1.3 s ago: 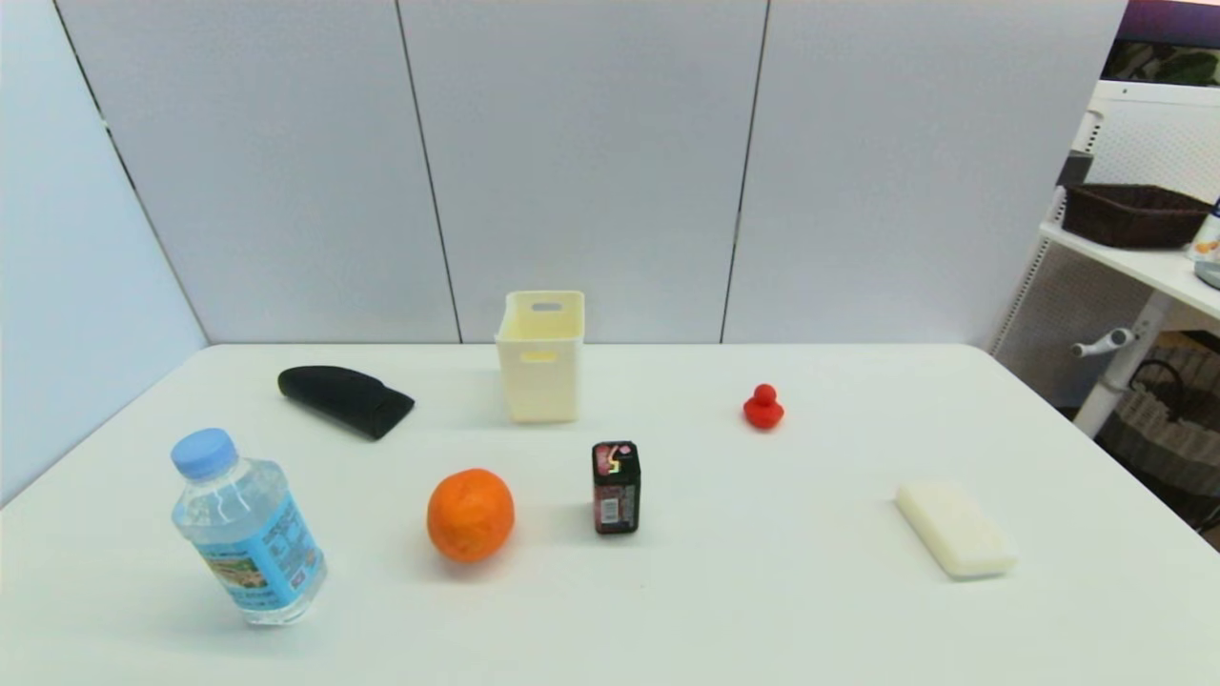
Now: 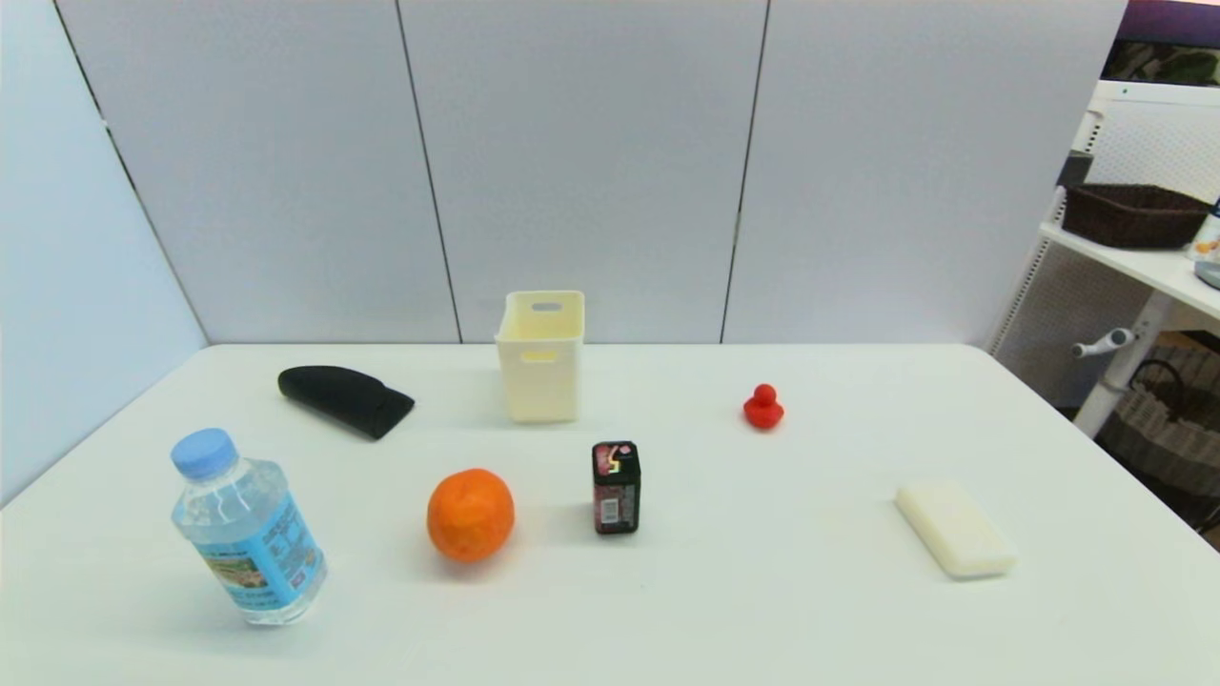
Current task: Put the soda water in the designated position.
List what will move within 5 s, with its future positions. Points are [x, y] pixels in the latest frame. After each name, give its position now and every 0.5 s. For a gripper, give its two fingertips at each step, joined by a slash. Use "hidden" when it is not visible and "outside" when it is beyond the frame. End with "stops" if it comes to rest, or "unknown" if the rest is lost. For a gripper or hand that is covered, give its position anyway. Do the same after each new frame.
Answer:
clear water bottle with blue cap and label: [250, 532] [250, 532] [250, 532] [250, 532] [250, 532] [250, 532] [255, 532] [259, 532] [259, 532] [264, 526] [270, 508]
robot's left gripper: outside outside outside outside/[151, 430] [123, 452]/[240, 482] [160, 484]/[267, 514] [210, 482]/[308, 503] [242, 506]/[334, 517] [259, 488]/[347, 494] [274, 493]/[339, 497] [284, 489]/[326, 493]

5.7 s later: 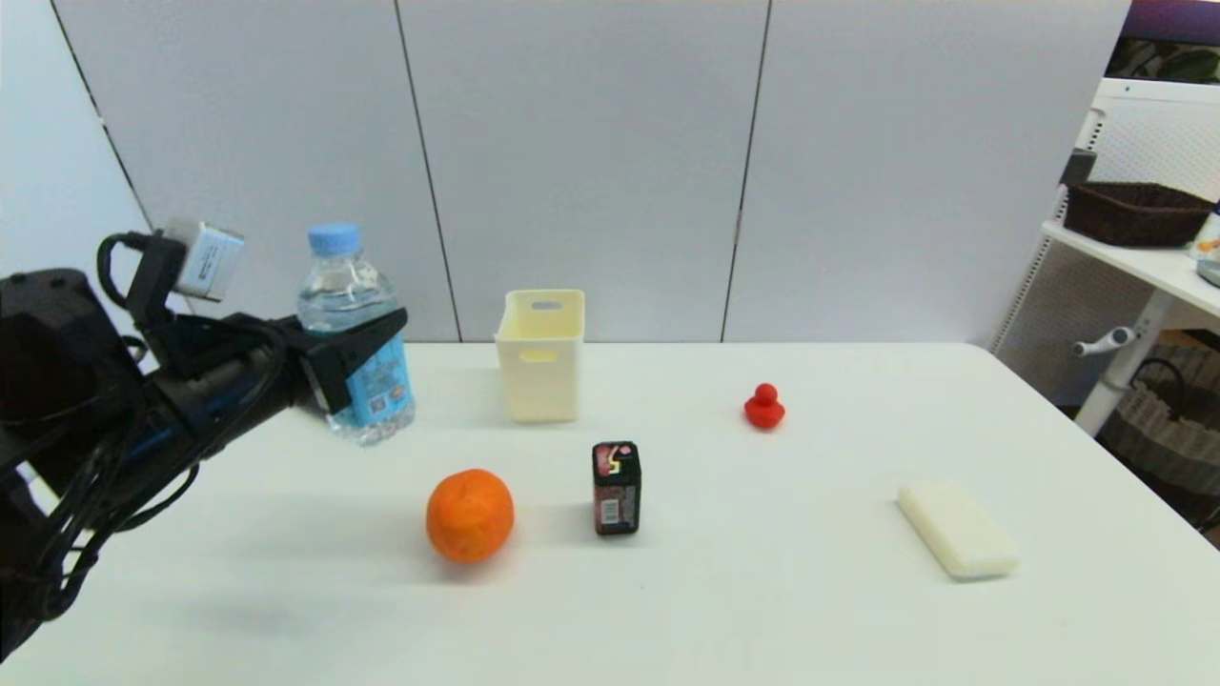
clear water bottle with blue cap and label: [356, 339] [490, 236] [589, 230] [643, 266] [656, 295] [656, 315] [657, 323] [658, 329] [658, 339] stops
robot's left gripper: [371, 305]/[410, 315] [512, 187]/[551, 195] [596, 207]/[639, 207] [635, 249]/[676, 248] [646, 274]/[684, 275] [647, 297]/[684, 299] [648, 305]/[684, 307] [645, 307]/[688, 309] [636, 301]/[699, 304] [606, 183]/[693, 179] outside

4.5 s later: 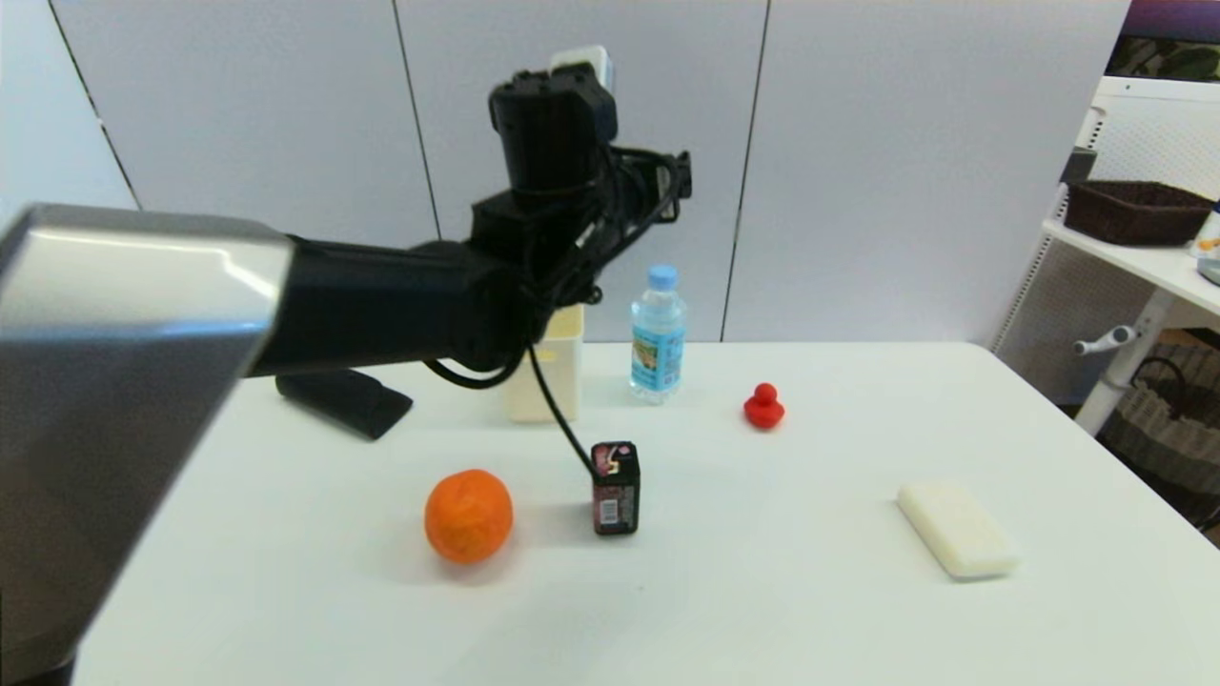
robot's left gripper: [601, 171]/[690, 166] outside outside/[179, 227] outside/[35, 620] outside outside outside outside outside outside outside

